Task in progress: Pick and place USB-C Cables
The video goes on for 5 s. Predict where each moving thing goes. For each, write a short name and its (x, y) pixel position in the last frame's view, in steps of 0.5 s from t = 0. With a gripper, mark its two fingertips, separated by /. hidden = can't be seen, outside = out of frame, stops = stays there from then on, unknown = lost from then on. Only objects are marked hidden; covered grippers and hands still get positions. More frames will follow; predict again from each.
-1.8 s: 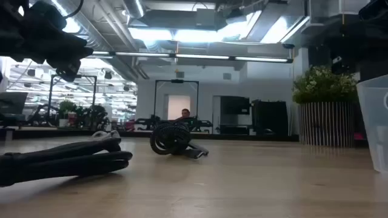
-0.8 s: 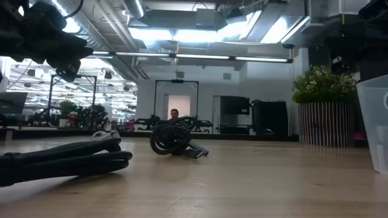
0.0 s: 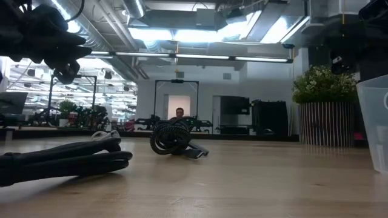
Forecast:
robot's left gripper: (91, 50)/(86, 43) (105, 62)/(105, 57) (108, 23)/(106, 17) (125, 46)/(125, 44) (79, 72)/(80, 71) (0, 102)/(5, 103) outside outside outside outside outside
robot's right gripper: (345, 32)/(330, 43) (346, 31)/(330, 42) (337, 27)/(324, 38) (338, 26)/(325, 40) (338, 35)/(325, 47) (340, 34)/(326, 45) stops

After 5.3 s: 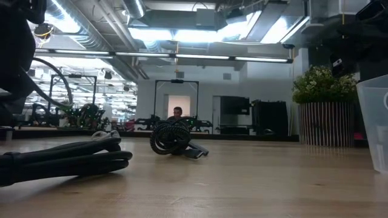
pale pinkish cable: hidden hidden (41, 124) (167, 41) hidden (358, 24) hidden hidden hidden hidden hidden
robot's left gripper: outside outside (53, 115)/(54, 116) (218, 17)/(219, 16) outside outside outside outside (196, 88)/(195, 83) (159, 69)/(158, 66) (130, 42)/(133, 42)
robot's right gripper: (343, 33)/(328, 45) (343, 33)/(328, 45) (343, 33)/(328, 45) (343, 33)/(328, 45) (313, 43)/(312, 50) (313, 58)/(312, 64) (313, 58)/(312, 64) (314, 65)/(313, 71) stops

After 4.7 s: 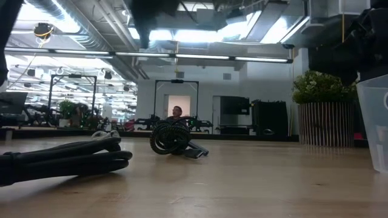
coiled white cable: (106, 136) (106, 136) (106, 136) (106, 136) (106, 136) (106, 137) (128, 127) (189, 73) hidden hidden (381, 24)
robot's left gripper: (148, 49)/(148, 46) (119, 54)/(124, 55) (100, 103)/(106, 104) (122, 105)/(129, 104) (115, 120)/(122, 121) (103, 141)/(111, 142) (112, 144)/(114, 144) (207, 73)/(208, 72) (241, 17)/(242, 16) outside outside

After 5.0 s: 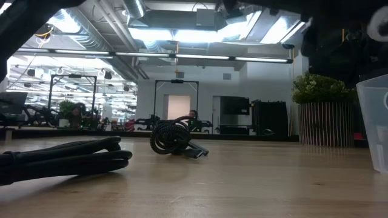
robot's left gripper: outside outside outside (335, 65)/(343, 56) (187, 108)/(188, 105) (153, 99)/(150, 99) (148, 94)/(142, 95) (145, 85)/(142, 86) (109, 37)/(110, 37) outside outside/(10, 66)
robot's right gripper: (314, 67)/(313, 74) (314, 67)/(313, 74) (315, 66)/(313, 73) (315, 66)/(313, 73) (315, 66)/(313, 73) (317, 64)/(314, 72) (325, 60)/(319, 69) (326, 59)/(319, 69) (336, 55)/(326, 67) stops

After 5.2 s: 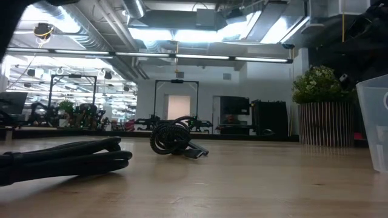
thin bundled black cable: hidden hidden hidden hidden (45, 96) (227, 30) (284, 20) (296, 25) (298, 38) stops
robot's left gripper: outside outside outside outside (43, 109)/(44, 109) (249, 25)/(249, 25) (297, 20)/(297, 20) (299, 26)/(299, 25) (301, 48)/(301, 48) (304, 52)/(304, 52) (302, 52)/(307, 50)
robot's right gripper: (337, 55)/(327, 67) (337, 55)/(327, 67) (337, 55)/(327, 67) (337, 55)/(327, 67) (337, 55)/(327, 67) (337, 55)/(327, 66) (344, 24)/(330, 39) outside/(333, 15) outside/(325, 15) outside/(321, 9) (326, 4)/(325, 4)

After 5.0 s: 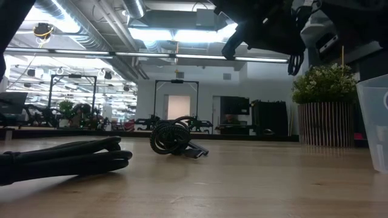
thin bundled black cable: (300, 39) (293, 33) (339, 28) (377, 6) (377, 8) (377, 9) (377, 13) (377, 12) (377, 11) (376, 8) (375, 5)
robot's left gripper: (302, 52)/(307, 50) (288, 48)/(292, 45) (245, 56)/(248, 54) (228, 65)/(231, 65) (228, 65)/(231, 65) (228, 65)/(231, 65) (228, 65)/(231, 65) (231, 64)/(235, 63) stops
robot's right gripper: (326, 4)/(325, 4) (328, 2)/(328, 2) outside outside outside outside outside outside outside outside outside

